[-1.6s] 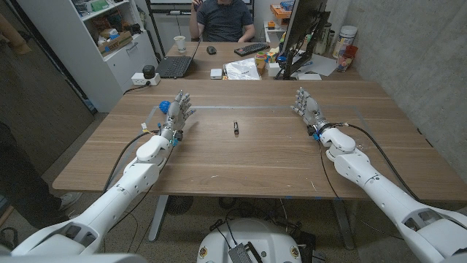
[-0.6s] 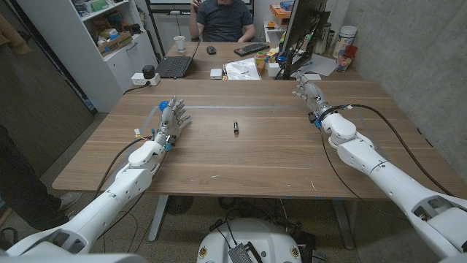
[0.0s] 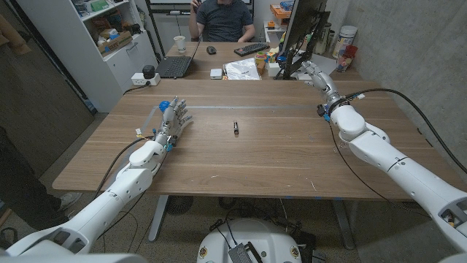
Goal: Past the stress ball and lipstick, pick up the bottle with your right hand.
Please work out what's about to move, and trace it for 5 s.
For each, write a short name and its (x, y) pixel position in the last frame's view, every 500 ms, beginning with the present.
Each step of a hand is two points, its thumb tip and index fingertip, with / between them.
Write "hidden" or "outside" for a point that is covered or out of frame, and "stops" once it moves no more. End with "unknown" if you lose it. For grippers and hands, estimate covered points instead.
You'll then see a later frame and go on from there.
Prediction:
right robot hand: (298, 72)/(303, 62) (306, 66)/(316, 54) (314, 59)/(329, 45) (321, 56)/(340, 39) (327, 57)/(349, 36) (334, 60)/(359, 38) (341, 65)/(367, 43) (344, 74)/(367, 53) (343, 83)/(365, 62) (342, 92)/(362, 72) (341, 100)/(359, 82)

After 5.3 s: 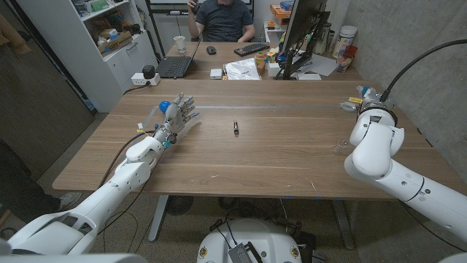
right robot hand: (340, 105)/(358, 88) (339, 112)/(358, 97) (339, 118)/(358, 105) (338, 124)/(355, 115) (339, 130)/(354, 122) (341, 137)/(353, 128) (343, 141)/(352, 131) (344, 144)/(352, 134) (345, 147)/(351, 136) (345, 145)/(351, 134) (344, 139)/(351, 127)

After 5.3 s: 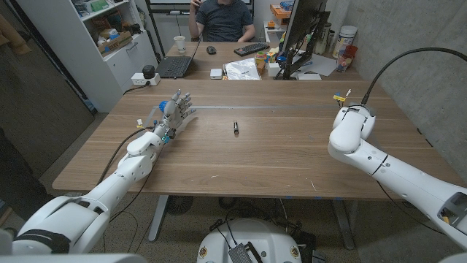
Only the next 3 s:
clear plastic bottle: hidden hidden (352, 104) (352, 96) (353, 91) (354, 88) (355, 88)
right robot hand: (344, 131)/(351, 120) (343, 118)/(351, 106) (340, 106)/(351, 93) (337, 96)/(352, 83) (337, 89)/(351, 77) (336, 84)/(351, 73) (336, 82)/(350, 72)

